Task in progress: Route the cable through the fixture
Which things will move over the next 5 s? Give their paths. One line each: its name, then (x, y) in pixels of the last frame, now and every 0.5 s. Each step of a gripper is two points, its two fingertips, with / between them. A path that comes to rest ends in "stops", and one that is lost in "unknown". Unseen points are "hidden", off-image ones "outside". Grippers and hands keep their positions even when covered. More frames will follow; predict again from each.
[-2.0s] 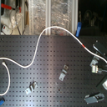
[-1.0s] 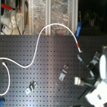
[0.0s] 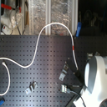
white cable with red marker: (48, 58) (49, 58) (49, 57) (50, 57) (50, 56) (49, 56) (49, 58) (48, 60) (49, 63) (49, 66) (50, 67)
robot's right gripper: (81, 82)/(82, 81) (85, 78)/(86, 77) (88, 78)/(89, 77) (98, 73)/(98, 72) (98, 68)/(99, 67) (91, 74)/(91, 72) (86, 80)/(87, 79) (85, 83)/(86, 82) (87, 95)/(88, 94) (97, 105)/(97, 105) outside/(101, 105)

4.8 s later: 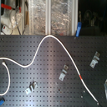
white cable with red marker: (50, 67) (50, 67) (51, 65) (51, 64) (51, 62) (51, 60) (50, 58) (49, 55) (49, 54) (48, 53) (48, 51)
robot's right gripper: outside (103, 105)/(103, 104) outside outside outside outside (101, 73)/(102, 72) (96, 62)/(97, 61) (95, 61)/(96, 60) (91, 63)/(91, 62) (88, 60)/(89, 59)

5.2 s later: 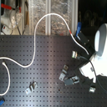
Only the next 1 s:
robot's right gripper: (87, 58)/(88, 57) (85, 54)/(86, 54) (85, 56)/(85, 56)

